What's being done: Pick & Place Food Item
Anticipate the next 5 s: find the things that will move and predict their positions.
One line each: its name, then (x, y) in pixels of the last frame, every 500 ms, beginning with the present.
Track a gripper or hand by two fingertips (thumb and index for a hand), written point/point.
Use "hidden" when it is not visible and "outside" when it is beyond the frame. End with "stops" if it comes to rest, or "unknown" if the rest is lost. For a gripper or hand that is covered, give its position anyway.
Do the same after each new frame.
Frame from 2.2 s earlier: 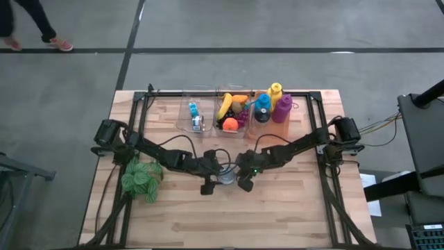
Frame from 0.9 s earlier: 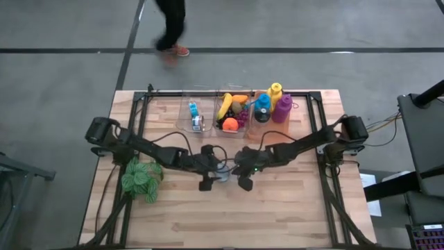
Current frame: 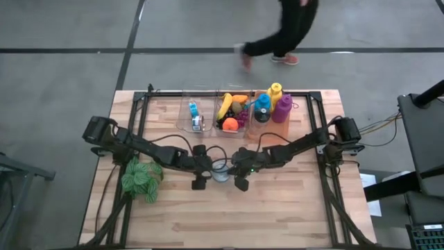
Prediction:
human hand: (307, 1)/(303, 6) (367, 8)/(358, 14) outside outside outside outside (443, 14)/(439, 19) outside outside outside outside
robot's right gripper: (227, 173)/(227, 173) (227, 175)/(227, 175) (230, 174)/(230, 174) (230, 172)/(230, 172) (235, 167)/(235, 167) (240, 167)/(240, 167) (234, 171)/(234, 171) (232, 172)/(232, 172) (231, 172)/(231, 172) (228, 172)/(228, 172) (226, 174)/(226, 174)

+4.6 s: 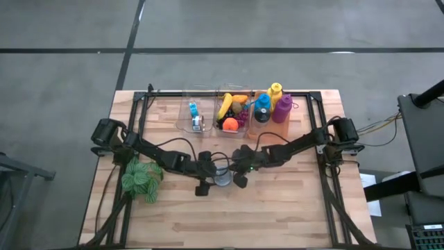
dark blue tin can: (222, 178) (221, 179) (232, 179) (244, 179) (254, 179) (252, 179) (246, 179) (246, 179) (251, 179) stops
robot's left gripper: (218, 166)/(217, 181) (218, 166)/(217, 181) (220, 160)/(221, 174) (220, 161)/(221, 175) (220, 161)/(221, 176) (221, 161)/(221, 175) (219, 166)/(218, 180) (216, 156)/(217, 171) stops
robot's right gripper: (228, 173)/(228, 172) (226, 174)/(226, 174) (221, 182)/(221, 182) (221, 179)/(221, 179) (220, 178)/(220, 178) (236, 165)/(236, 165) (272, 154)/(272, 154) (283, 151)/(283, 151) (289, 146)/(289, 146) (295, 147)/(295, 147) (291, 166)/(291, 166)

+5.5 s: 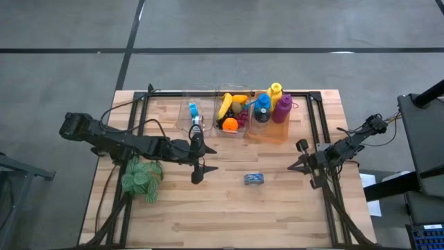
robot's left gripper: (217, 152)/(218, 168) (220, 152)/(221, 168) (230, 153)/(232, 168) (238, 156)/(241, 170) (237, 152)/(241, 167) (237, 152)/(241, 168) (241, 157)/(246, 174) (248, 165)/(251, 183) (252, 168)/(256, 185) stops

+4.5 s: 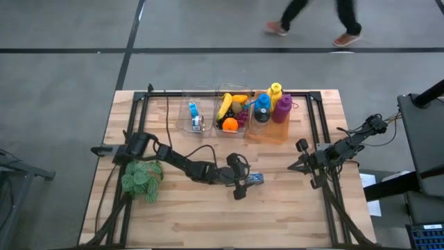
dark blue tin can: (254, 179) (254, 179) (253, 177) (253, 175) (253, 175) (254, 174) (250, 167) (228, 145) (206, 114) hidden hidden
robot's left gripper: (251, 167)/(255, 184) (252, 167)/(256, 184) (253, 171)/(255, 180) (253, 173)/(255, 179) (254, 173)/(255, 179) (255, 172)/(256, 178) (250, 164)/(252, 170) (229, 143)/(232, 148) (206, 115)/(211, 118) (196, 97)/(201, 99) (201, 101)/(206, 103)

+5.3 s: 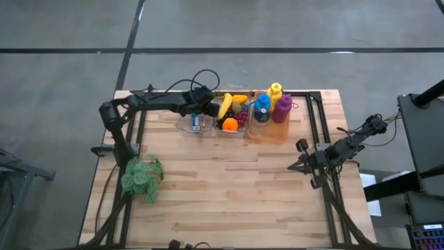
robot's left gripper: (202, 105)/(207, 106) (202, 109)/(208, 111) (199, 108)/(211, 111) (199, 104)/(211, 108) (198, 95)/(210, 99) (212, 92)/(220, 99) (231, 130)/(231, 130) (224, 157)/(224, 157) (190, 154)/(190, 154) (175, 155)/(175, 155) (174, 153)/(174, 153)

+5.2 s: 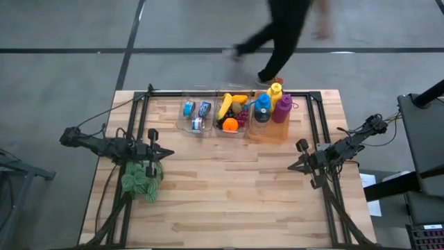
robot's right gripper: (288, 168)/(288, 168) (288, 168)/(288, 168) (288, 169)/(288, 168) (289, 167)/(289, 167) (284, 149)/(284, 149) (280, 149)/(280, 149) (282, 156)/(282, 156) stops

